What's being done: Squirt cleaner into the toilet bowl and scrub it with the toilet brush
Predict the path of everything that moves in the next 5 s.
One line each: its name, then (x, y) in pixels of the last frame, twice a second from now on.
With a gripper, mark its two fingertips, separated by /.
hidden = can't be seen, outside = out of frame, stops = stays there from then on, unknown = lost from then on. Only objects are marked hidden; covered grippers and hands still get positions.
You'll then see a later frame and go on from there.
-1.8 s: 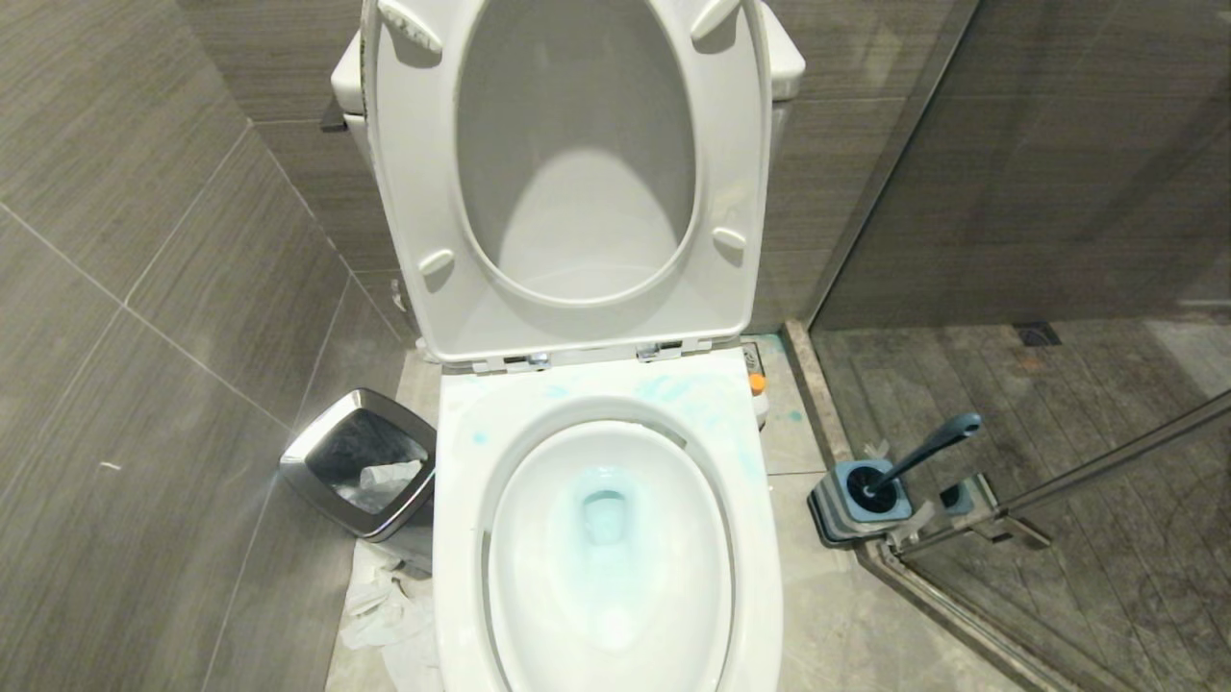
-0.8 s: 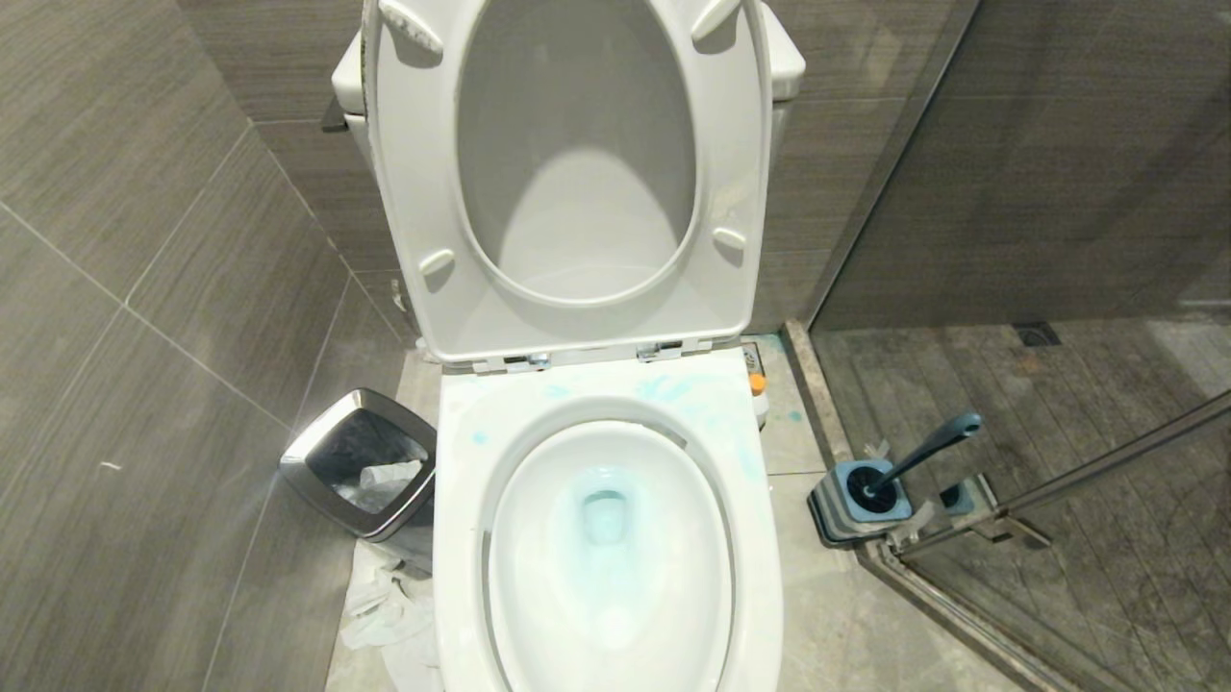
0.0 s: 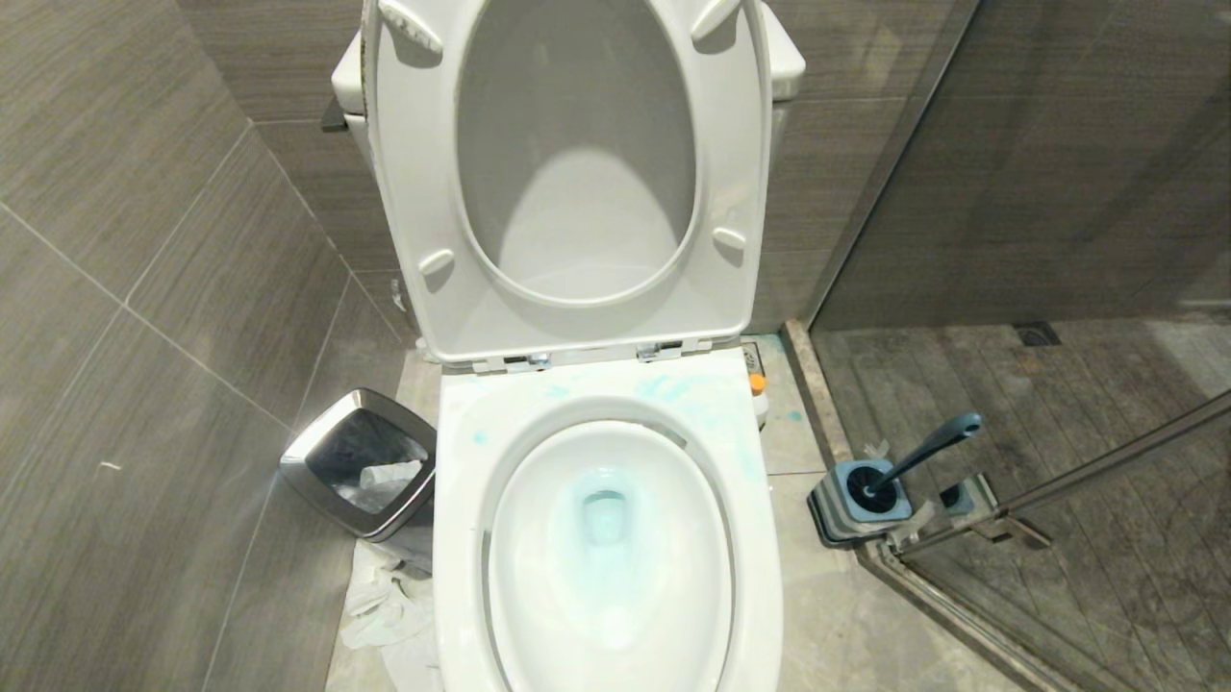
robot's left gripper: outside outside outside outside outside outside outside outside outside outside (63, 682)/(67, 684)

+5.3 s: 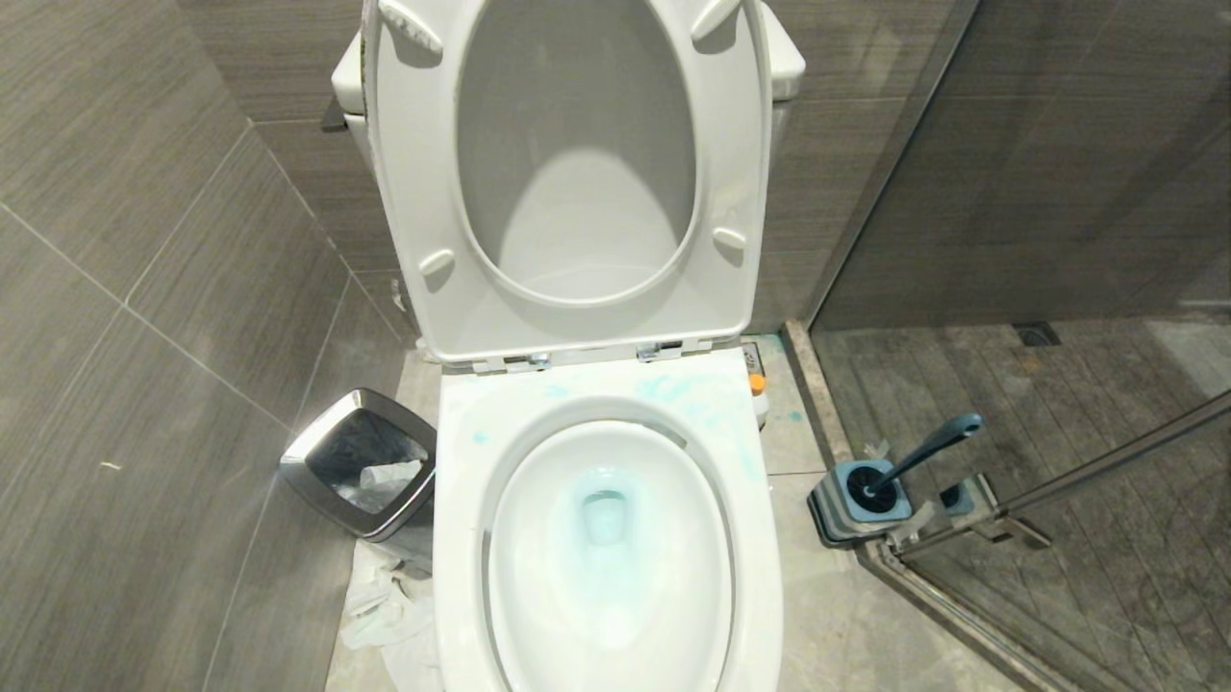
robot's left gripper: outside outside outside outside (72, 59)/(76, 58) (212, 2)/(215, 1) (299, 28)/(302, 27) (266, 25)/(269, 24) (307, 64)/(309, 64) (317, 80)/(319, 80) (339, 119)/(341, 119)

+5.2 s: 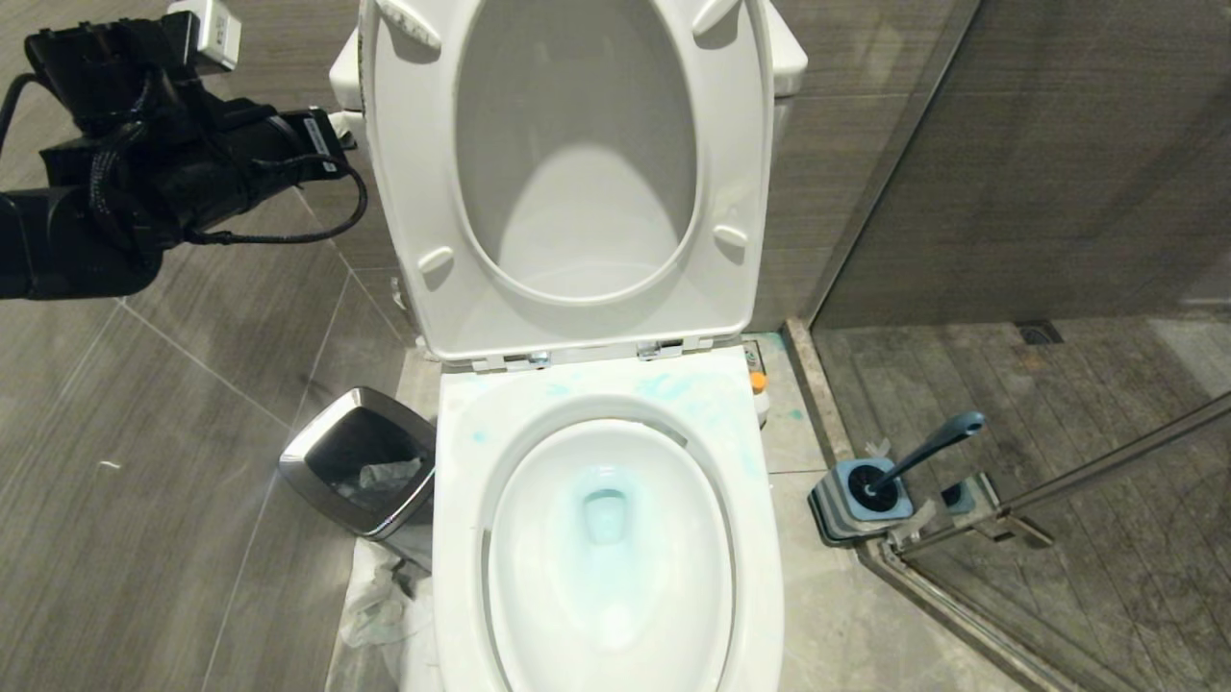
robot's left gripper: (350, 129)/(352, 129) (371, 142)/(373, 142) (380, 163)/(382, 163) (385, 181)/(387, 181) (380, 174)/(381, 174) (333, 128)/(335, 128) outside outside outside outside outside

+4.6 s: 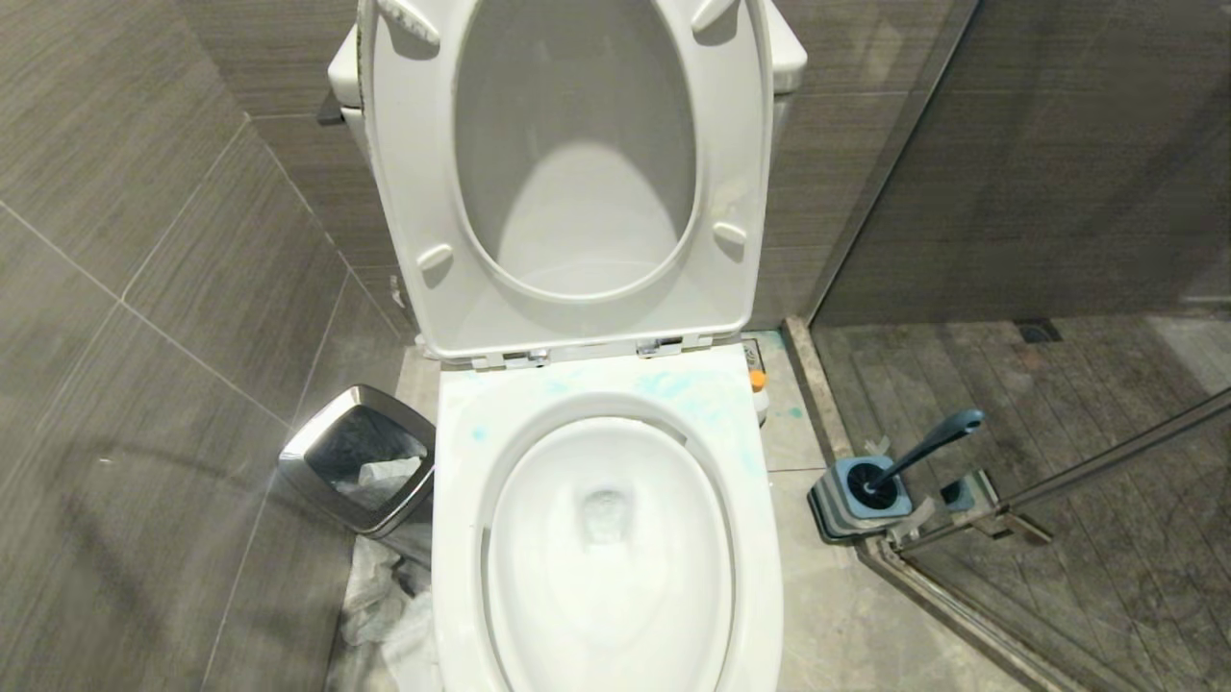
white toilet lid: (571, 158) (571, 158) (571, 158) (571, 158) (571, 158) (571, 158) (574, 155) (575, 151) (574, 156) (582, 239) (595, 350)
white toilet seat: (575, 161) (575, 161) (575, 161) (575, 161) (575, 161) (575, 161) (578, 159) (579, 156) (578, 163) (586, 258) (597, 384)
robot's left gripper: outside outside outside outside outside outside (414, 0)/outside (429, 44)/(430, 43) (396, 44)/(396, 42) (398, 152)/(399, 151) (399, 299)/(400, 299)

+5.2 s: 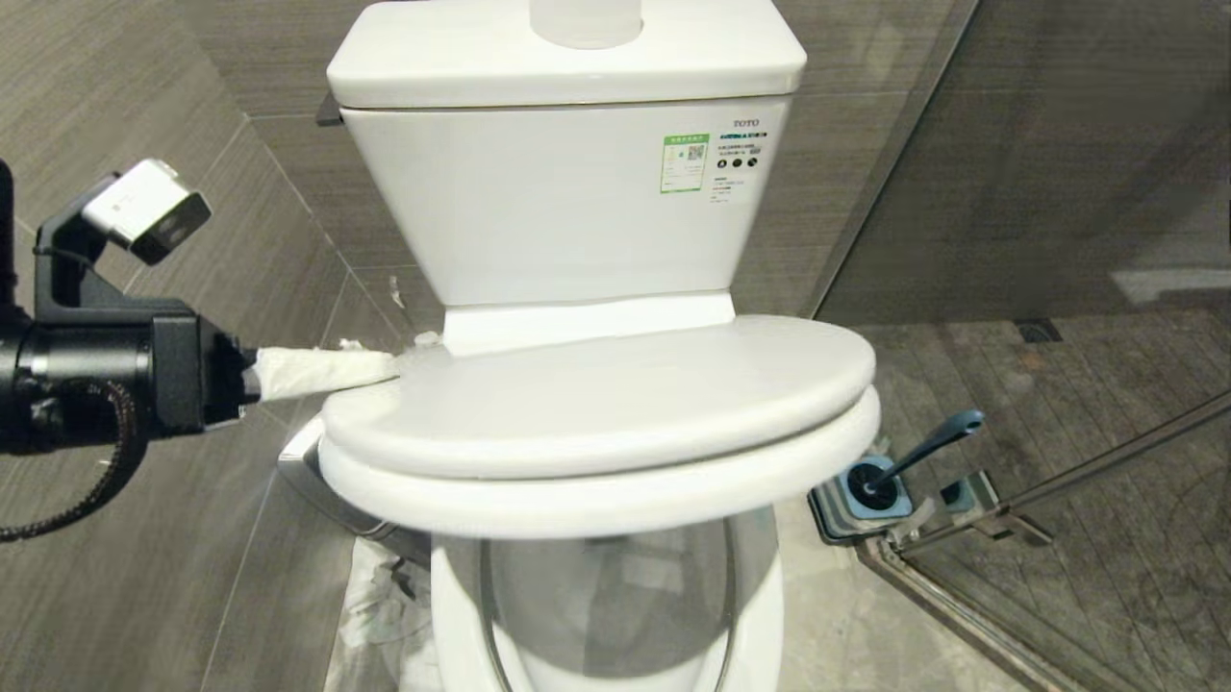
white toilet lid: (600, 394) (612, 496) (610, 500) (610, 499) (610, 482) (610, 477) (610, 481) (610, 486) (614, 519) (615, 548) (615, 555)
white toilet seat: (602, 434) (612, 535) (611, 538) (610, 537) (611, 521) (612, 518) (612, 523) (612, 528) (614, 542) (615, 564) hidden
metal flush lever: (329, 111) (329, 111) (331, 114) (349, 136) (385, 183) (403, 204) stops
robot's left gripper: (389, 365)/(390, 365) (352, 515)/(352, 516) (284, 543)/(284, 544) (256, 526)/(257, 527) (235, 493)/(236, 493) (232, 491)/(234, 491) (359, 403)/(361, 404) (475, 384)/(477, 385) (491, 468)/(493, 468) (514, 506)/(516, 506) (518, 541)/(520, 541)

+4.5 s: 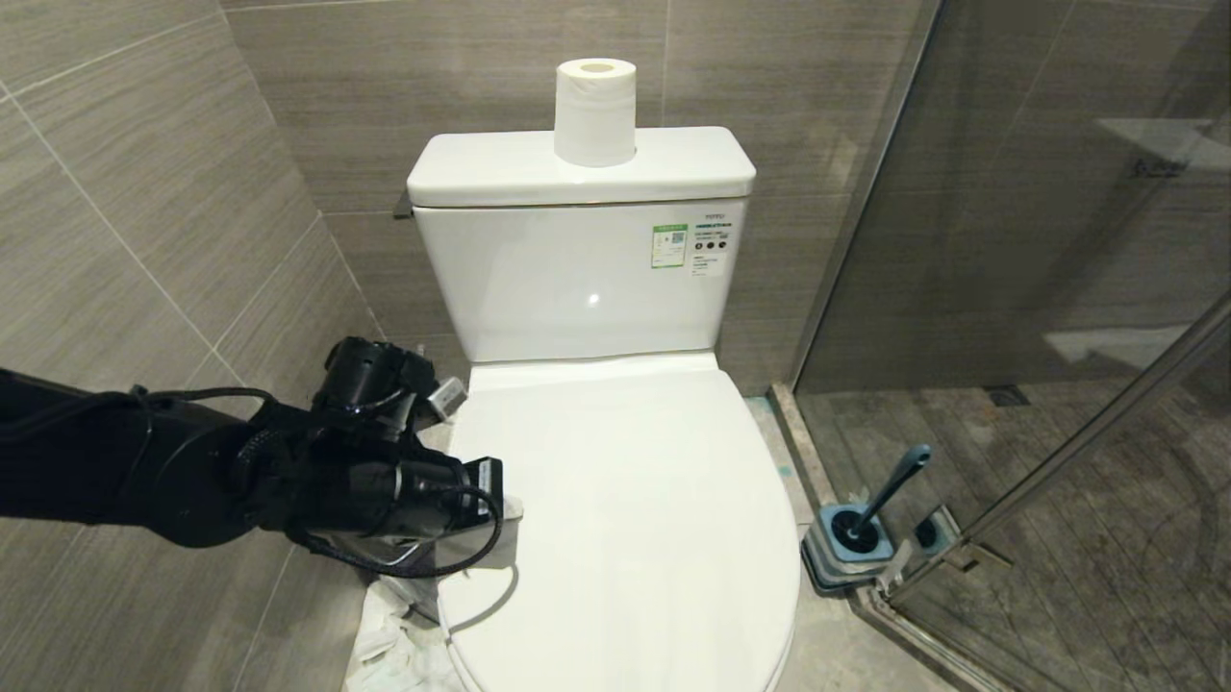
robot's left gripper: (514, 510)/(516, 510) (519, 542)/(521, 542) (524, 557)/(525, 556) (528, 562)/(530, 561) (530, 557)/(532, 556) (485, 490)/(487, 489) (357, 440)/(360, 440) (94, 240)/(98, 240) outside stops

